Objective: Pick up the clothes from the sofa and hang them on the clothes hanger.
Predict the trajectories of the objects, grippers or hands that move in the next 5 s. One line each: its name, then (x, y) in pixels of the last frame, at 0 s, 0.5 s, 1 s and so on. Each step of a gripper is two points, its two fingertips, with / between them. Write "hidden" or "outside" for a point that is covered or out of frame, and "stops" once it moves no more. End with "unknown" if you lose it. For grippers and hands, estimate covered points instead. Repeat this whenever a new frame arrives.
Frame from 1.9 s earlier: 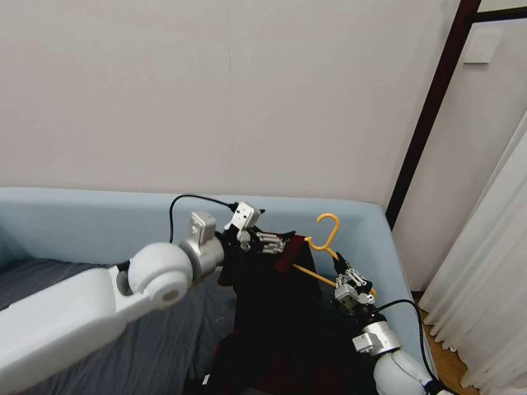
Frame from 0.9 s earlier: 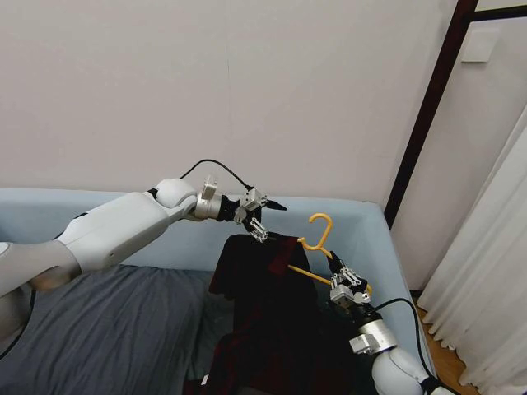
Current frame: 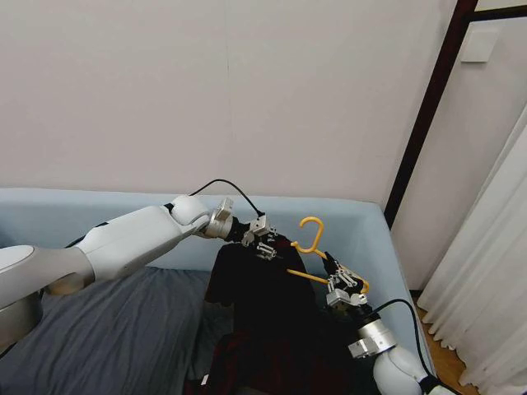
dark red shirt: (273, 328) (272, 331) (271, 333) (264, 328) (264, 324) (266, 322) (267, 321) (266, 322) stops
yellow plastic hanger: (300, 260) (297, 262) (296, 261) (282, 248) (286, 239) (295, 236) (299, 236) (297, 238) (293, 238) (290, 239) (285, 239)
robot's left gripper: (291, 246)/(291, 257) (290, 254)/(290, 257) (285, 255)/(285, 258) (273, 242)/(273, 245) (276, 234)/(277, 237) (286, 231)/(287, 234) (290, 231)/(290, 234) (289, 233)/(290, 236) (287, 233)/(288, 237) (281, 236)/(282, 239) (273, 233)/(274, 236)
robot's right gripper: (326, 256)/(325, 257) (325, 256)/(324, 257) (329, 253)/(324, 257) (340, 257)/(315, 273) (353, 298)/(322, 310) (339, 306)/(313, 318) (323, 305)/(297, 316) (316, 312)/(290, 322) (313, 310)/(295, 315) (305, 311)/(302, 312) (310, 310)/(310, 310)

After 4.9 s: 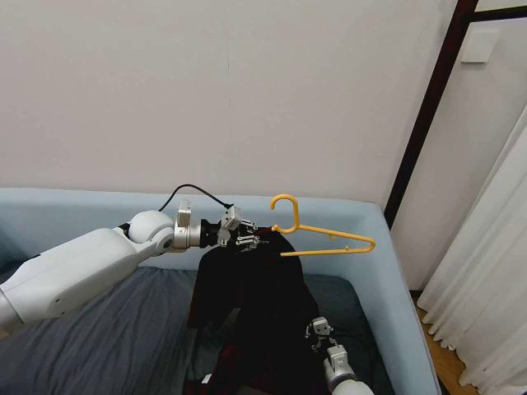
dark red shirt: (263, 321) (263, 320) (268, 321) (271, 328) (276, 324) (269, 317) (265, 307) (266, 294) (272, 271) (277, 248) (284, 242)
yellow plastic hanger: (287, 239) (278, 236) (275, 239) (263, 258) (256, 273) (251, 267) (247, 256) (252, 237) (263, 199) (275, 161) (280, 151)
robot's left gripper: (276, 235)/(276, 238) (268, 232)/(268, 235) (264, 234)/(265, 237) (252, 254)/(252, 258) (244, 264)/(243, 267) (240, 257)/(239, 261) (235, 247)/(235, 251) (245, 237)/(245, 240) (257, 197)/(258, 200) (263, 148)/(264, 152) (269, 141)/(270, 144)
robot's right gripper: (308, 311)/(308, 311) (319, 309)/(319, 309) (329, 301)/(329, 301) (333, 292)/(333, 292) (340, 274)/(340, 274) (339, 260)/(339, 260) (339, 250)/(339, 250) (329, 243)/(329, 243) (318, 221)/(318, 221) (316, 220)/(316, 220) (320, 215)/(320, 215)

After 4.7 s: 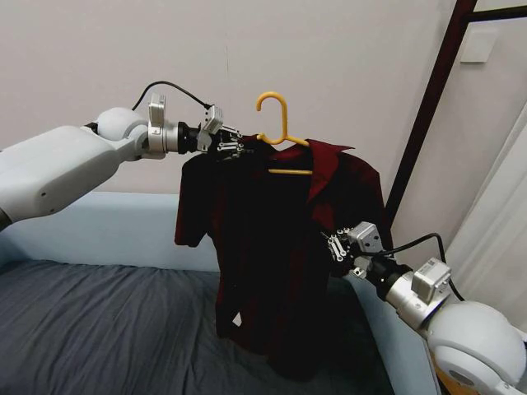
dark red shirt: (281, 243) (285, 242) (289, 242) (291, 239) (289, 232) (291, 235) (290, 239) (290, 249) (286, 245) (283, 240) (285, 244)
yellow plastic hanger: (278, 152) (281, 150) (284, 148) (288, 146) (292, 155) (294, 160) (295, 164) (296, 173) (291, 169) (286, 165) (289, 170)
robot's left gripper: (264, 145)/(264, 148) (272, 135)/(272, 138) (283, 136)/(283, 140) (273, 135)/(274, 138) (280, 144)/(281, 147) (282, 151)/(283, 154) (284, 152)/(284, 155) (286, 162)/(287, 166) (285, 159)/(286, 162) (276, 151)/(277, 154) (275, 158)/(276, 161)
robot's right gripper: (318, 220)/(317, 220) (317, 223)/(316, 223) (325, 220)/(318, 225) (338, 226)/(312, 238) (358, 181)/(320, 187) (343, 187)/(324, 189) (334, 186)/(334, 186) (322, 179)/(322, 179) (313, 200)/(313, 200) (322, 233)/(309, 239) (359, 177)/(327, 197)

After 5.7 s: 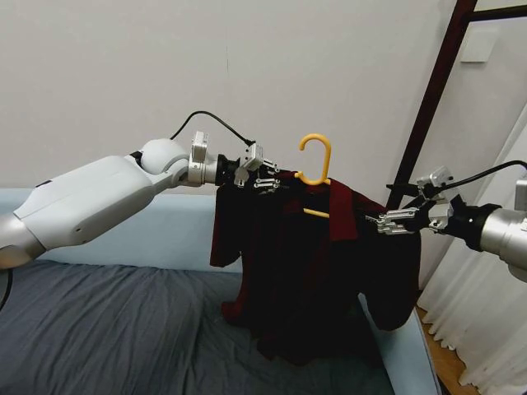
dark red shirt: (314, 263) (318, 265) (322, 268) (324, 272) (326, 276) (326, 274) (329, 275) (329, 277) stops
yellow plastic hanger: (310, 194) (314, 199) (318, 204) (317, 211) (315, 213) (316, 207) (324, 206) (324, 207) (323, 209) stops
robot's left gripper: (299, 182)/(299, 186) (302, 186)/(303, 190) (306, 189)/(306, 193) (307, 191)/(307, 195) (302, 196)/(302, 200) (291, 181)/(294, 205) (253, 172)/(262, 205) (248, 187)/(267, 216) (263, 198)/(290, 217) (276, 205)/(294, 215) (280, 211)/(283, 212)
robot's right gripper: (387, 191)/(357, 211) (400, 172)/(369, 187) (371, 211)/(348, 227) (362, 219)/(353, 225) (356, 227)/(354, 228) (355, 225)/(353, 226) (359, 229)/(357, 229) (354, 232)/(353, 233) (358, 230)/(356, 230) (354, 232)/(353, 233) (352, 236)/(351, 237)

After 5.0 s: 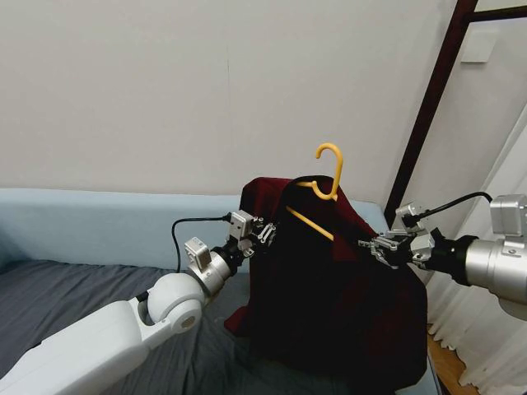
dark red shirt: (330, 281) (333, 279) (338, 278) (334, 278) (341, 273) (349, 263) (366, 256) (395, 225) (419, 175) (440, 179) (438, 179)
yellow plastic hanger: (320, 211) (327, 211) (333, 207) (327, 208) (338, 197) (354, 187) (385, 175) (411, 137) (445, 87) (475, 81) (484, 72)
robot's left gripper: (280, 211)/(283, 212) (286, 201)/(286, 201) (295, 198)/(295, 198) (289, 210)/(298, 214) (239, 223)/(268, 234) (197, 274)/(233, 281) (186, 317)/(224, 318) (178, 332)/(217, 330) (179, 331)/(218, 329) (182, 333)/(221, 330) (177, 333)/(215, 329)
robot's right gripper: (352, 236)/(351, 237) (357, 235)/(356, 236) (361, 230)/(360, 230) (355, 233)/(353, 234) (367, 219)/(366, 220) (377, 215)/(375, 215) (406, 198)/(405, 198) (430, 154)/(428, 154) (464, 105)/(462, 105) (513, 107)/(510, 106) (481, 82)/(478, 82)

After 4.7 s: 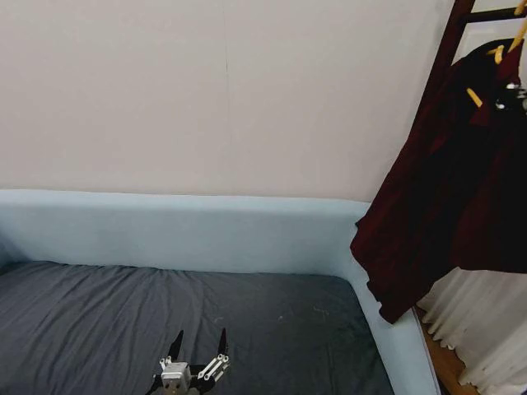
dark red shirt: (449, 181) (431, 177) (441, 158) (432, 160) (431, 160) (429, 163) (431, 159) stops
yellow plastic hanger: (487, 79) (481, 67) (469, 49) (473, 51) (471, 49) (466, 60) (469, 64) stops
robot's left gripper: (182, 333)/(221, 330) (175, 335)/(214, 331) (177, 336)/(215, 331) (171, 329)/(210, 326) (158, 320)/(199, 319) (157, 322)/(199, 319) (156, 321)/(199, 319) (161, 322)/(202, 320) (166, 331)/(206, 328) (160, 326)/(200, 324) (153, 328)/(194, 326)
robot's right gripper: (501, 93)/(498, 93) (487, 83)/(485, 83) (487, 60)/(485, 61) (488, 66)/(486, 66) (483, 71)/(481, 71) (469, 81)/(467, 81) (490, 46)/(462, 48) (470, 28)/(421, 30) (386, 157)/(350, 161) (416, 231)/(380, 232) (435, 305)/(392, 306)

